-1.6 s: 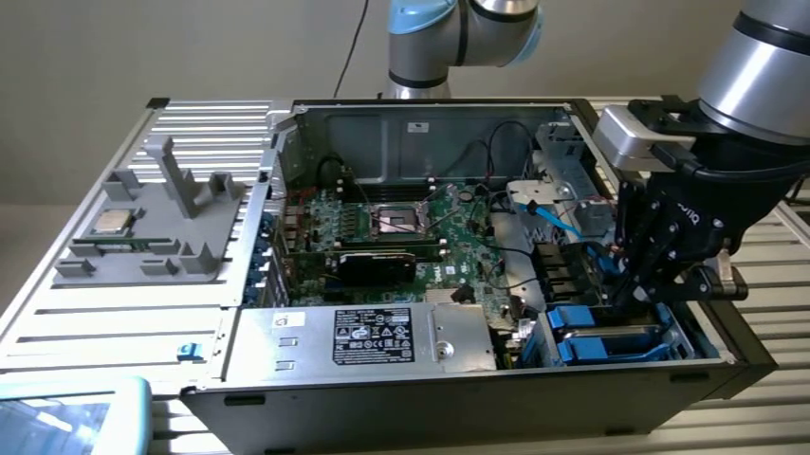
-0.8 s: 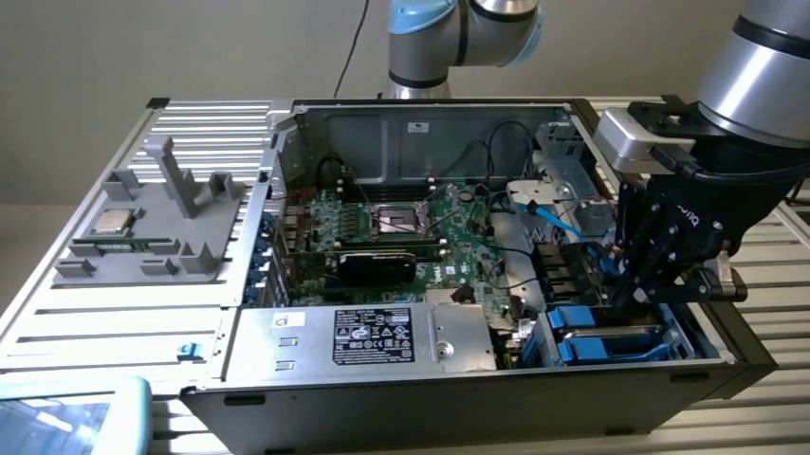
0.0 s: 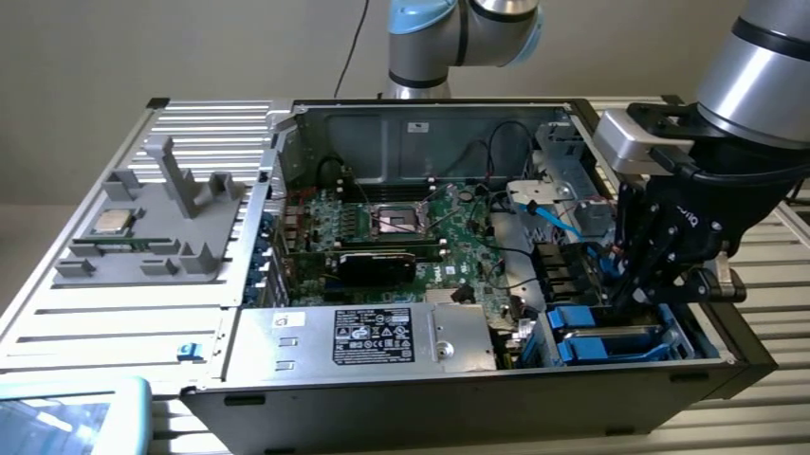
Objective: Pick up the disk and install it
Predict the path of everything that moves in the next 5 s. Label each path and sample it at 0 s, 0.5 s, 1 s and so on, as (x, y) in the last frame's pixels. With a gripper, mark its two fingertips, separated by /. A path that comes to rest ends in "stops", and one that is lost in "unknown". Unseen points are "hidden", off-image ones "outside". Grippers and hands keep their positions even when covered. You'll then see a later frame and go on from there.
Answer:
gripper: (625, 299)/(628, 304) (625, 300)/(628, 305) (625, 300)/(628, 306) (624, 296)/(631, 308) (631, 283)/(643, 302) (643, 270)/(657, 289) (648, 256)/(662, 275) (642, 252)/(656, 270) stops

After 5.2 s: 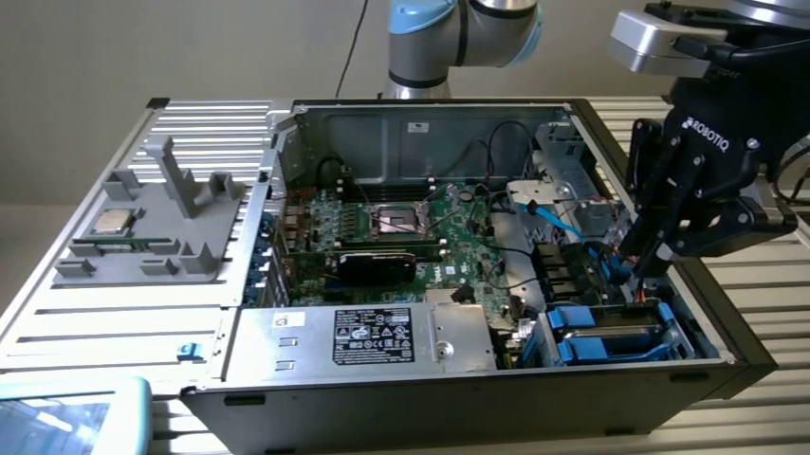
gripper: (636, 252)/(650, 270) (628, 253)/(641, 271) (624, 254)/(636, 272) (618, 253)/(630, 272) (614, 258)/(625, 276) (612, 262)/(623, 280) (610, 264)/(621, 282) (610, 268)/(617, 278) stops

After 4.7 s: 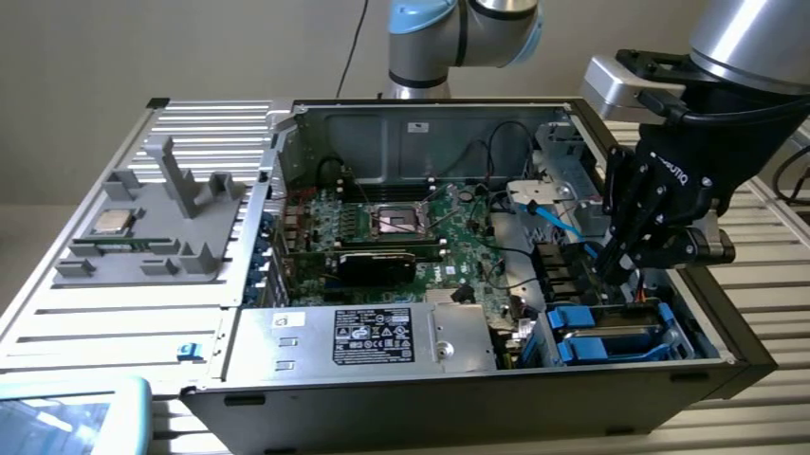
gripper: (611, 269)/(613, 274) (611, 270)/(614, 275) (613, 275)/(616, 280) (614, 281)/(617, 286) (614, 286)/(617, 291) (612, 289)/(615, 294) (612, 290)/(614, 295) (613, 292)/(615, 298) stops

